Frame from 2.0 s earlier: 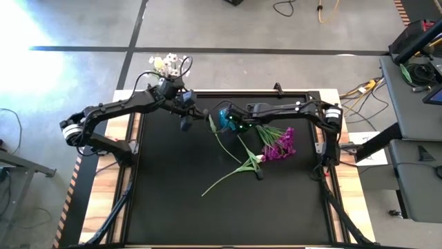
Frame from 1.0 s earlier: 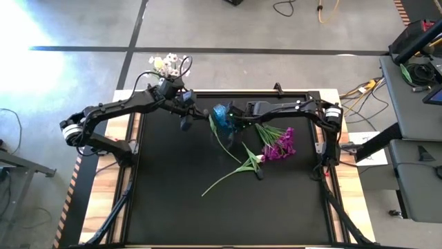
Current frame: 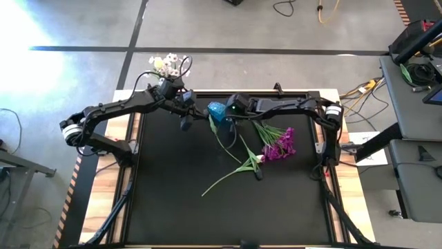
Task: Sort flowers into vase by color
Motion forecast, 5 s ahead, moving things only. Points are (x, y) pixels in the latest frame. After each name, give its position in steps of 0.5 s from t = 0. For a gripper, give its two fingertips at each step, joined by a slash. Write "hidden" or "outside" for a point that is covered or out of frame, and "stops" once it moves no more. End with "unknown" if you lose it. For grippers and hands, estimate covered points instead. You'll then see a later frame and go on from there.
blue glass vase: (218, 113) (218, 112) (218, 110) (218, 108) (221, 110) (226, 114) stops
robot's left gripper: (205, 118)/(205, 118) (205, 118)/(205, 118) (205, 118)/(205, 118) (205, 117)/(205, 117) (205, 116)/(205, 116) (205, 116)/(205, 116) (205, 116)/(205, 116) (205, 116)/(205, 116) (205, 115)/(205, 115) (206, 111)/(206, 111) (208, 107)/(208, 107)
robot's right gripper: (231, 116)/(232, 109) (229, 115)/(230, 108) (226, 115)/(227, 109) (222, 108)/(222, 107) (227, 106)/(227, 105) (228, 100)/(228, 99) (243, 97)/(243, 97) (261, 124)/(264, 122) (263, 135)/(268, 133) (265, 130)/(265, 130) (265, 117)/(266, 117)

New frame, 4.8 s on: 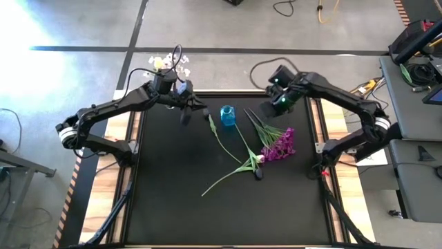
purple flower bunch: (274, 138) (274, 138) (274, 138) (267, 134) (262, 126) (259, 122) (257, 123) (256, 119) (258, 110) (245, 97) (226, 85)
purple flower bunch: (272, 140) (272, 140) (272, 140) (266, 137) (260, 130) (257, 127) (256, 127) (255, 125) (258, 118) (254, 121) (245, 129)
robot's left gripper: (207, 107)/(207, 107) (210, 107)/(210, 107) (210, 107)/(210, 107) (210, 106)/(210, 106) (211, 105)/(211, 105) (221, 100)/(222, 107) (239, 98)/(239, 106) (243, 101)/(243, 105) (240, 107)/(240, 107) (237, 103)/(237, 103) (229, 98)/(229, 98)
robot's right gripper: (263, 119)/(263, 119) (265, 126)/(269, 124) (263, 136)/(268, 133) (262, 128)/(262, 128) (260, 120)/(260, 120) (256, 114)/(256, 114) (256, 114)/(256, 114) (255, 113)/(255, 113) (258, 105)/(259, 106) (274, 85)/(275, 86) (275, 83)/(276, 83)

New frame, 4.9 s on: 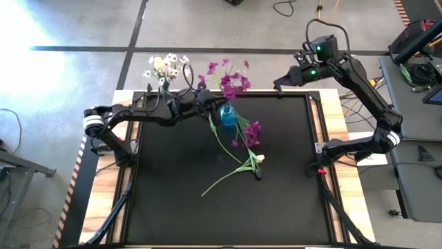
purple flower bunch: (226, 84) (227, 90) (231, 101) (228, 102) (225, 102) (223, 103) (224, 105) (225, 106) stops
purple flower bunch: (245, 129) (245, 129) (245, 129) (245, 129) (245, 129) (245, 129) (245, 129) (248, 130) (262, 129) (276, 127) (285, 130)
robot's left gripper: (229, 98)/(229, 98) (230, 103)/(230, 103) (230, 102)/(232, 106) (227, 103)/(230, 108) (212, 103)/(214, 108) (195, 110)/(196, 113) (193, 106)/(193, 108) (193, 104)/(193, 106) (192, 102)/(192, 104) (197, 120)/(197, 122) (223, 129)/(223, 131)
robot's right gripper: (275, 83)/(276, 83) (275, 82)/(277, 82) (275, 81)/(277, 81) (275, 81)/(277, 81) (277, 82)/(279, 82) (260, 114)/(263, 112) (243, 130)/(248, 128) (245, 133)/(248, 132) (263, 125)/(264, 125) (282, 124)/(282, 124) (298, 126)/(299, 126)

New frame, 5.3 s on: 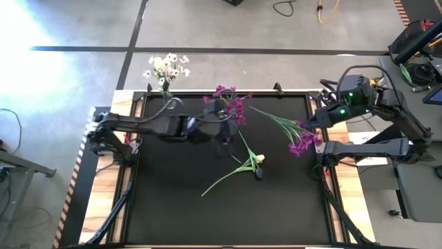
purple flower bunch: (291, 131) (293, 133) (294, 135) (294, 135) (299, 127) (288, 114) (272, 100) (257, 86) (238, 75) (232, 68) (248, 57)
robot's left gripper: (240, 120)/(242, 126) (266, 117)/(267, 126) (269, 109)/(270, 118) (271, 114)/(271, 119) (273, 118)/(273, 118) (271, 110)/(271, 110) (280, 122)/(280, 122) (255, 108)/(255, 108) (234, 97)/(234, 97) (228, 94)/(228, 94) (231, 89)/(231, 91)
robot's right gripper: (300, 126)/(301, 126) (302, 127)/(302, 127) (304, 129)/(304, 129) (304, 129)/(305, 129) (304, 127)/(304, 127) (319, 103)/(319, 98) (316, 102)/(317, 97) (293, 96)/(293, 96) (241, 94)/(242, 89) (224, 87)/(225, 81) (235, 75)/(235, 75)

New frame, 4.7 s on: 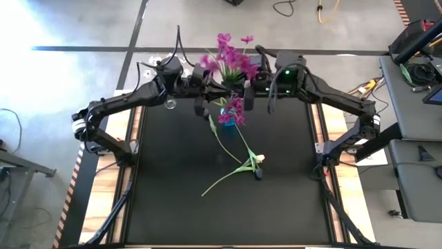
purple flower bunch: (230, 66) (260, 50) (251, 53) (234, 66) (228, 75) (224, 81) (223, 89) stops
robot's left gripper: (230, 92)/(230, 92) (230, 87)/(230, 92) (204, 85)/(205, 91) (191, 89)/(193, 95) (192, 91)/(194, 96) (193, 91)/(195, 96) (193, 91)/(195, 96) (195, 92)/(196, 97) (195, 94)/(197, 98) stops
robot's right gripper: (224, 82)/(225, 78) (248, 61)/(248, 61) (244, 59)/(244, 59) (230, 77)/(230, 77) (226, 84)/(226, 84) (225, 90)/(225, 89) (226, 92)/(227, 86) (236, 86)/(237, 79) (261, 85)/(263, 79) (262, 118)/(262, 117) (251, 136)/(255, 132)

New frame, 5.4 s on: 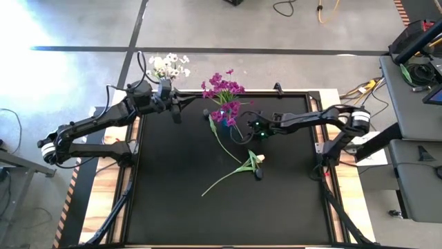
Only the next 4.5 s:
black tulip: (251, 155) (252, 154) (259, 149) (261, 146) (268, 141) (271, 142) (275, 141) (281, 137) (287, 133) (287, 133)
pale pink tulip: (238, 172) (239, 170) (247, 166) (248, 165) (253, 164) stops
robot's left gripper: (195, 96)/(196, 98) (194, 96)/(195, 98) (194, 96)/(194, 98) (194, 96)/(194, 97) (193, 97)/(194, 98) (193, 97)/(194, 99) (199, 100)/(200, 102) (234, 101)/(234, 102) (256, 107)/(256, 110) (264, 113)/(262, 120)
robot's right gripper: (244, 140)/(248, 137) (245, 139)/(246, 138) (248, 136)/(248, 136) (251, 132)/(251, 132) (261, 129)/(261, 128) (261, 127)/(261, 127) (266, 130)/(266, 130) (267, 120)/(267, 120) stops

